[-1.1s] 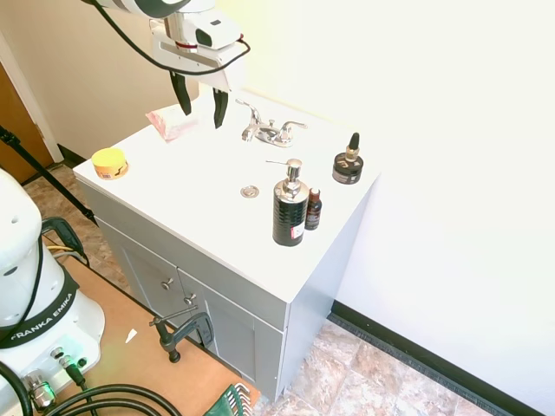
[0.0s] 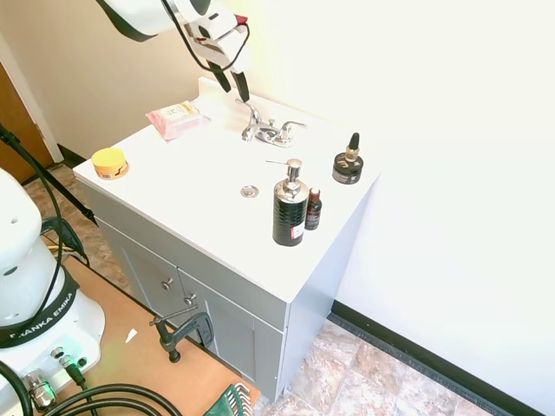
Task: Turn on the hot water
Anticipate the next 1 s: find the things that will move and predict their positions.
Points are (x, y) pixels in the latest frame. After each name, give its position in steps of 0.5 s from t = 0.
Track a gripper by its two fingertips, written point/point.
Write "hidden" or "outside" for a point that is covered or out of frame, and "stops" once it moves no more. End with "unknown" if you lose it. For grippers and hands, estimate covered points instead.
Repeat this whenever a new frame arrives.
robot gripper: (228, 91)/(246, 101) (243, 93)/(259, 101) (241, 102)/(258, 111)

